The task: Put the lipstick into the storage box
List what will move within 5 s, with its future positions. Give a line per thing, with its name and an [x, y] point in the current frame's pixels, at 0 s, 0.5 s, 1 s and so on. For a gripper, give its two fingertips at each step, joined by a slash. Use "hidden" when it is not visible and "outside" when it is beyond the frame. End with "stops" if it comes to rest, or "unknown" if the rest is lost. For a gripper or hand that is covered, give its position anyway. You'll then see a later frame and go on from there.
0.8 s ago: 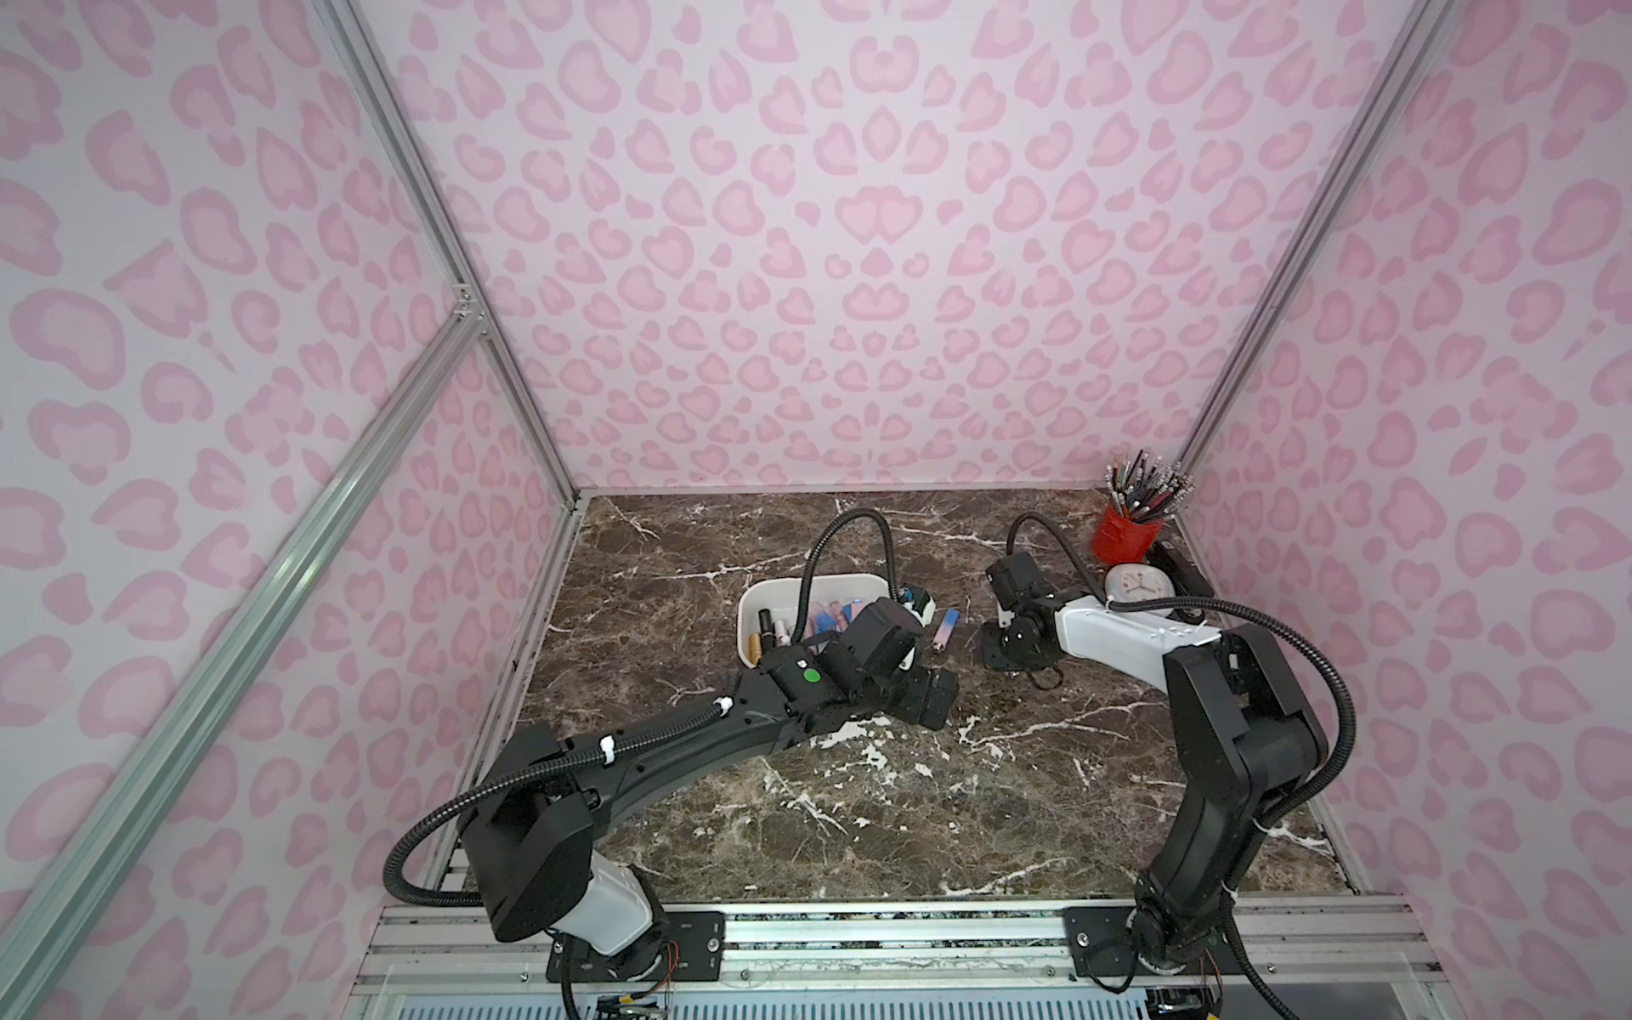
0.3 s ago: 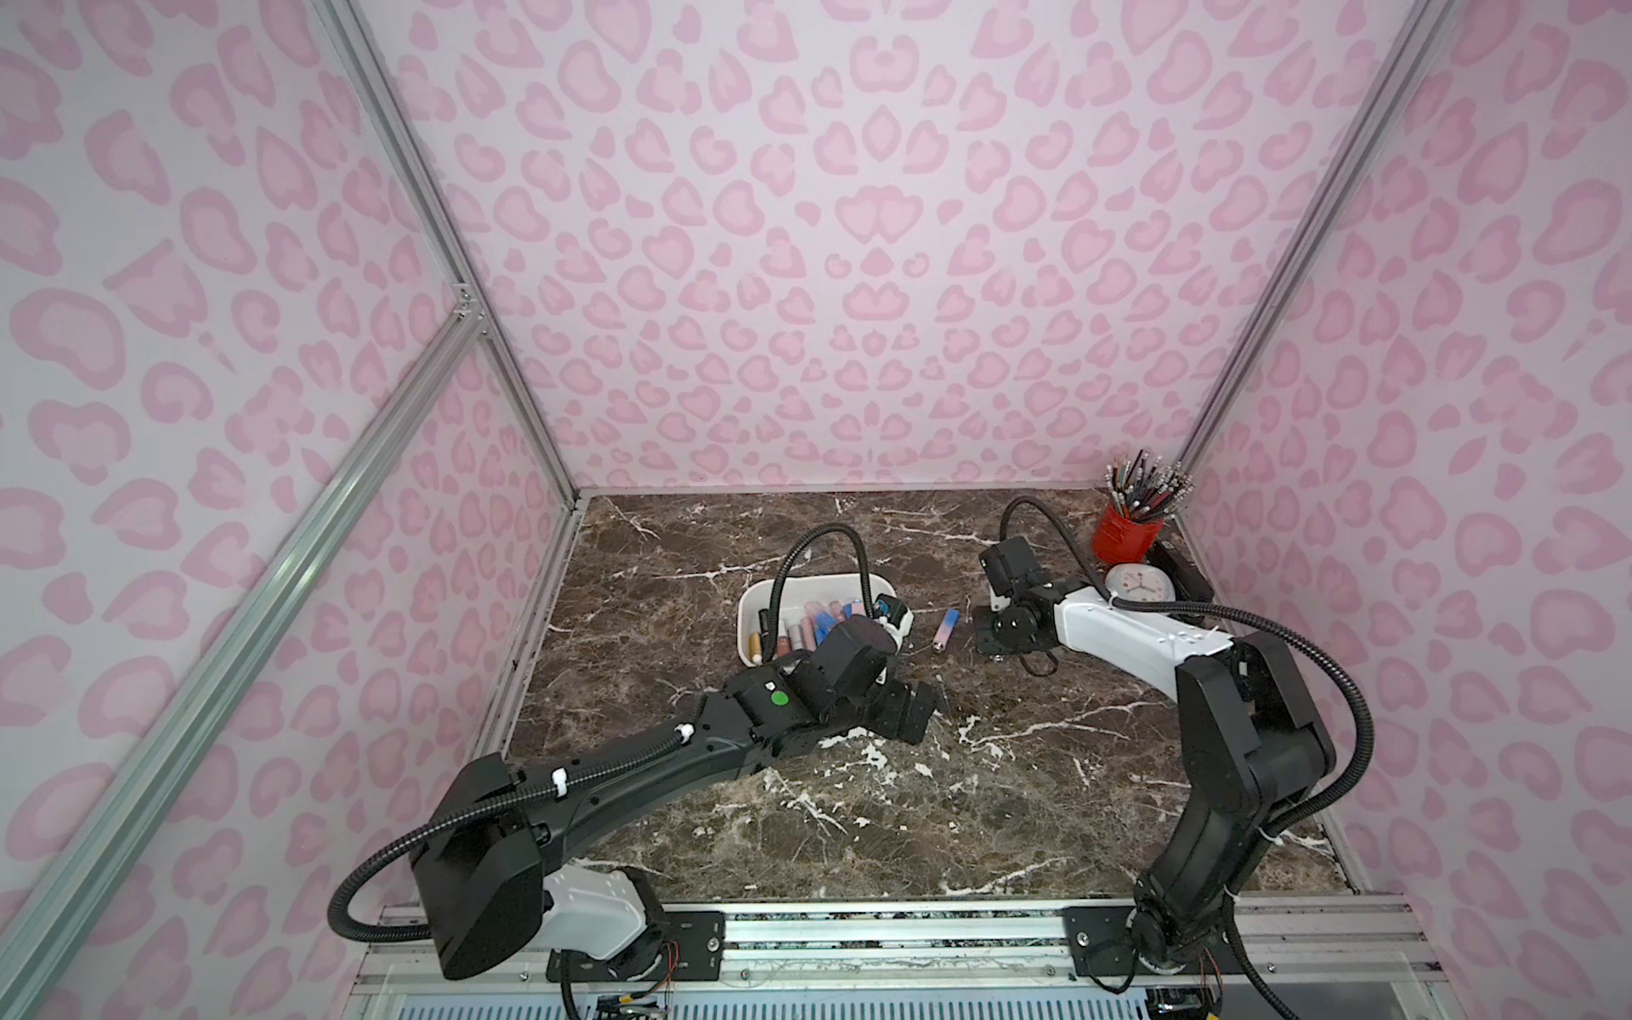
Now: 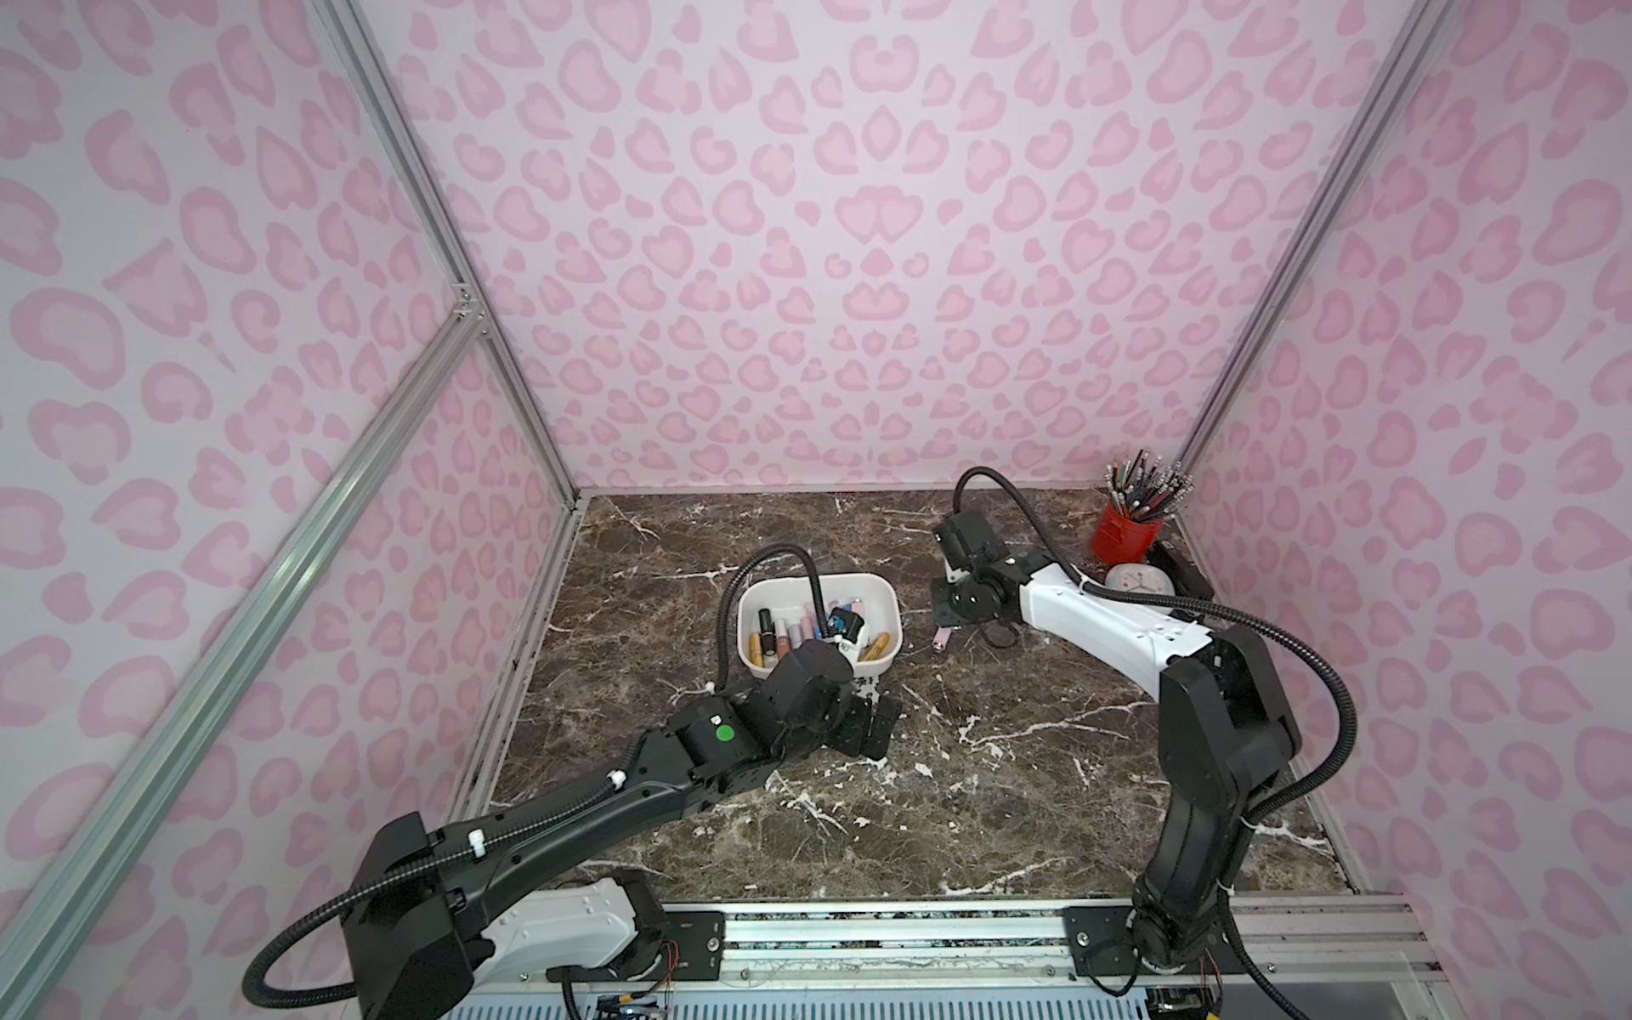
pink and blue lipstick: [946, 627] [946, 627] [946, 627] [946, 627] hidden [946, 627] [944, 623] [901, 628] [844, 635] stops
robot's left gripper: [836, 682]/[900, 709] [774, 698]/[841, 720] [750, 706]/[818, 725] [778, 700]/[845, 720] [840, 672]/[906, 695] [849, 669]/[914, 694] [829, 676]/[894, 703] [789, 696]/[855, 720] [750, 711]/[818, 729] [747, 707]/[816, 722] [800, 648]/[865, 668]
robot's right gripper: [944, 607]/[955, 606] [837, 603]/[847, 600] [832, 609]/[849, 603] [926, 613]/[946, 610] [947, 629]/[968, 627] [937, 625]/[957, 625] [938, 631]/[948, 631] [895, 585]/[906, 584] [828, 621]/[839, 617] [835, 600]/[865, 591] [998, 605]/[1058, 605]

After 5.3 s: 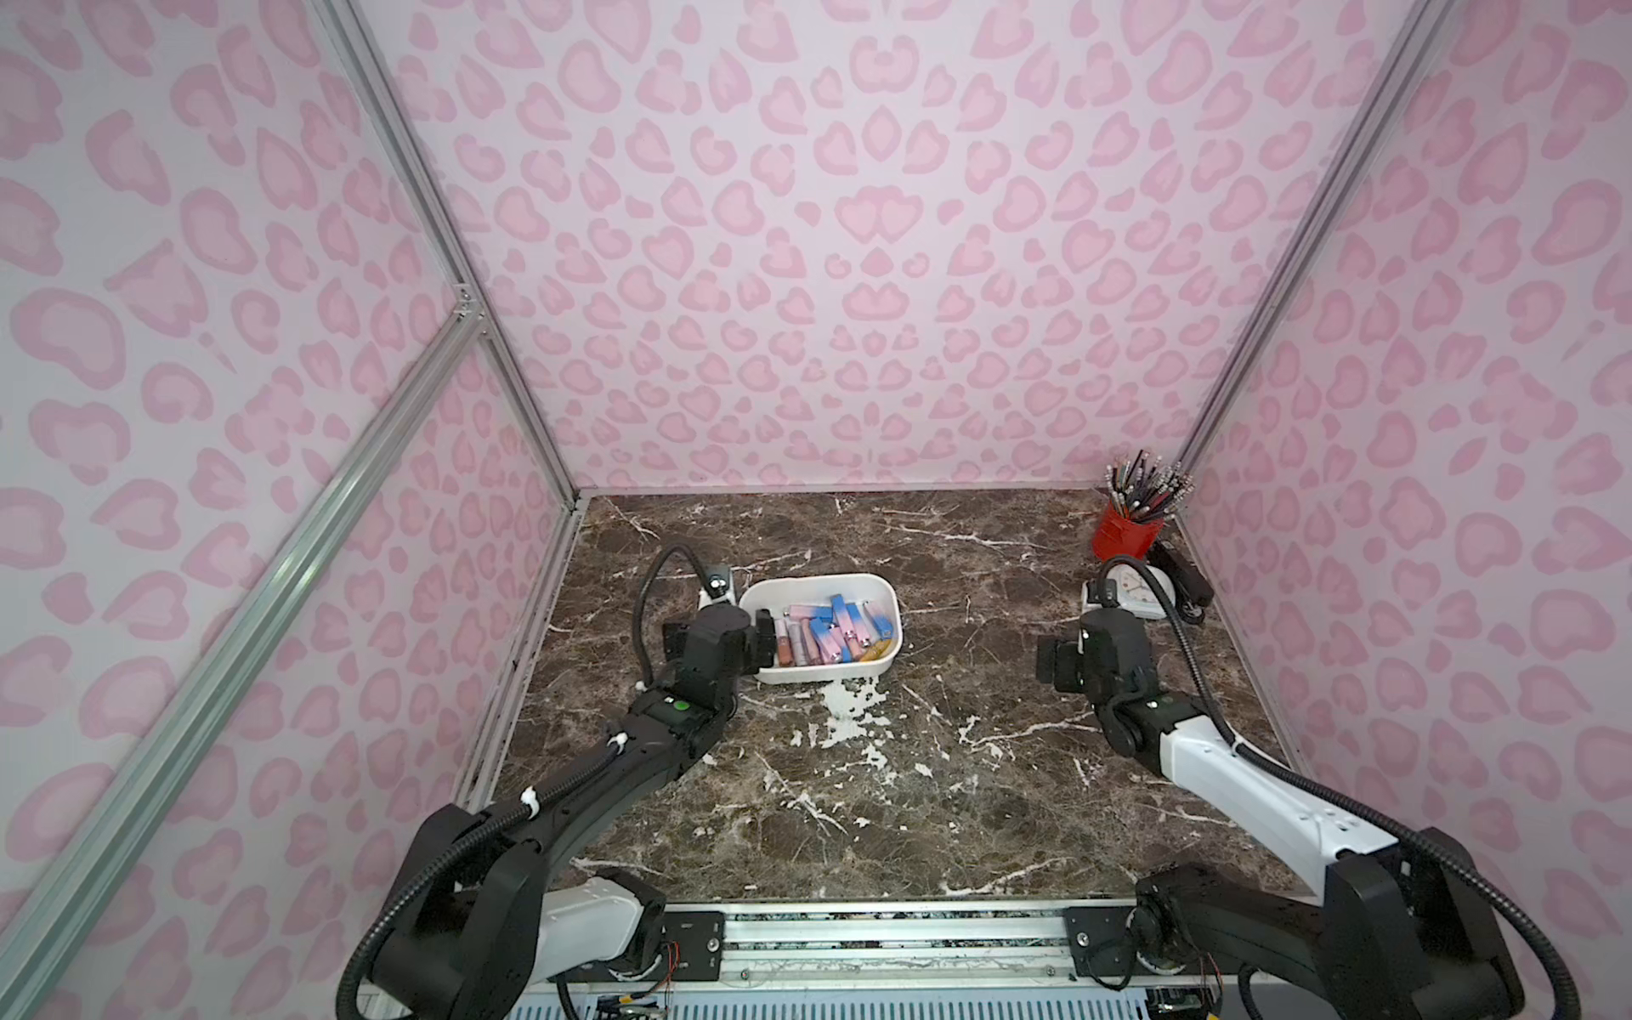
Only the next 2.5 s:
robot's left gripper: [693, 614]/[759, 615] [605, 655]/[672, 640] [602, 649]/[667, 634] [615, 629]/[676, 619] [623, 625]/[686, 617] [627, 624]/[690, 619]
robot's right gripper: [1047, 641]/[1115, 644] [1086, 618]/[1154, 625] [1056, 635]/[1118, 632] stops

